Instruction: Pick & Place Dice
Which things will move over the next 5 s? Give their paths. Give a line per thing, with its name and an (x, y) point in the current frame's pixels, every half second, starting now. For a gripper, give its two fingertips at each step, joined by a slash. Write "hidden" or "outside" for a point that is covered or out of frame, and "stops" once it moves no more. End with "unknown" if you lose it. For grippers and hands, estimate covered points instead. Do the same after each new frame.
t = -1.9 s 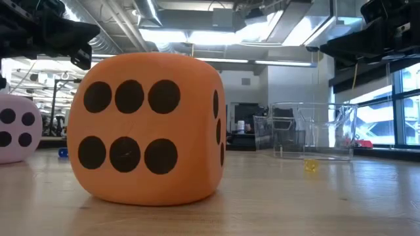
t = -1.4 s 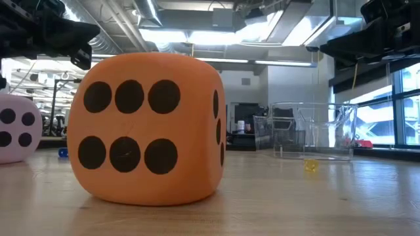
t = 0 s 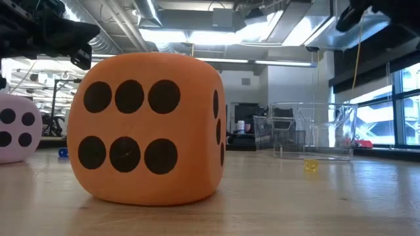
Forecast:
robot's left gripper: (100, 38)/(100, 38) (100, 37)/(100, 37) (103, 26)/(103, 25) (111, 31)/(109, 29) (103, 22)/(97, 16) (102, 21)/(97, 17) (105, 24)/(100, 20) (105, 25)/(100, 21) (105, 25)/(100, 21) (105, 25)/(101, 22) (105, 29)/(101, 25)
robot's right gripper: outside outside outside outside outside/(203, 20) (190, 49)/(197, 67) (183, 78)/(191, 94) (174, 84)/(182, 99) (170, 87)/(178, 102) (164, 110)/(174, 124) (163, 115)/(171, 131)

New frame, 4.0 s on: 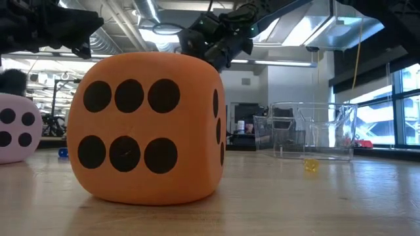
orange foam die: hidden hidden hidden hidden hidden (204, 57) (260, 72) (275, 91) (282, 110) (281, 126) (280, 134)
robot's left gripper: (105, 25)/(100, 21) (105, 25)/(101, 22) (105, 29)/(101, 25) (105, 29)/(101, 26) (106, 33)/(103, 30) stops
robot's right gripper: (170, 87)/(178, 102) (164, 110)/(174, 124) (163, 115)/(171, 131) (165, 120)/(167, 126) (156, 64)/(157, 68) (210, 40)/(211, 42) (253, 59)/(254, 59) (263, 76)/(264, 76) (268, 100)/(269, 100) (268, 108)/(270, 107) (263, 109)/(269, 107)

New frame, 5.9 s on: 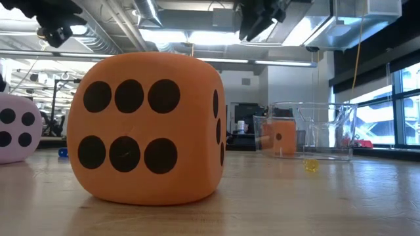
pink foam die: (10, 128) (10, 128) (10, 128) (10, 128) (10, 128) (10, 128) (7, 128) (3, 128) (10, 101) (18, 74) (116, 46)
robot's left gripper: (88, 30)/(85, 20) (66, 47)/(60, 32) (49, 67)/(44, 55) (36, 84)/(28, 73) (39, 91)/(26, 71) (22, 105)/(8, 82) (7, 110)/outside outside outside (8, 66)/(6, 60) (125, 12)/(124, 7)
robot's right gripper: (240, 40)/(247, 42) (237, 31)/(243, 33) (236, 27)/(242, 30) (236, 27)/(242, 30) (236, 27)/(242, 30) (236, 23)/(241, 26) (235, 23)/(241, 26) (235, 22)/(241, 26) (236, 16)/(241, 19) outside outside

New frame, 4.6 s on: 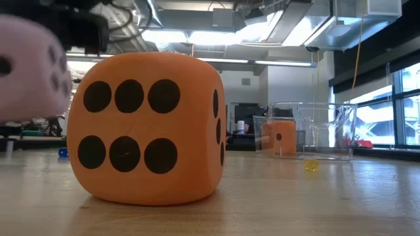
pink foam die: (19, 69) (140, 41) (212, 43) (251, 66) (289, 89) (289, 102) (306, 126) (300, 136) stops
robot's left gripper: (26, 54)/(24, 48) (144, 19)/(143, 15) (198, 28)/(198, 26) (243, 52)/(243, 51) (273, 82)/(273, 81) (272, 93)/(274, 92) (271, 95)/(275, 93) (263, 86)/(266, 83) (217, 80)/(216, 76) (202, 93)/(199, 90) (201, 95)/(200, 91)
robot's right gripper: outside outside outside outside outside outside outside outside outside (256, 14)/(265, 18) outside

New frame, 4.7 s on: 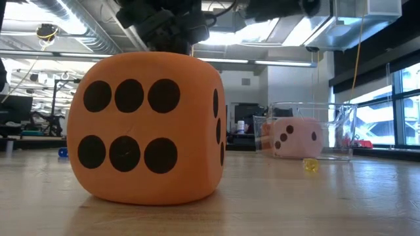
robot's left gripper: (201, 94)/(199, 90) (199, 96)/(198, 93) (193, 144)/(192, 141) (203, 142)/(202, 139) (207, 142)/(206, 140) (207, 150)/(207, 149) (205, 161)/(204, 161) (203, 161)/(203, 161) (215, 131)/(216, 131) (246, 64)/(246, 65) (260, 69)/(261, 70)
robot's right gripper: (246, 13)/(253, 20) outside outside/(238, 3) outside/(243, 1) outside/(243, 1) outside/(243, 1) outside/(243, 2) outside outside outside outside

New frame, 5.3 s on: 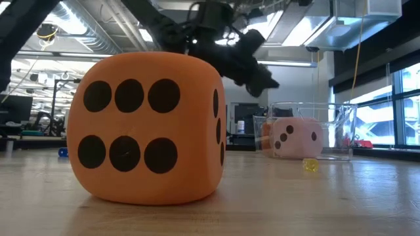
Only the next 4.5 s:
robot's left gripper: (276, 84)/(277, 85) (274, 105)/(277, 109) (272, 107)/(277, 114) (275, 106)/(281, 112) (279, 105)/(281, 113) (280, 107)/(281, 110) (268, 99)/(270, 102) (252, 65)/(254, 66) (221, 90)/(225, 90) (207, 116)/(211, 115)

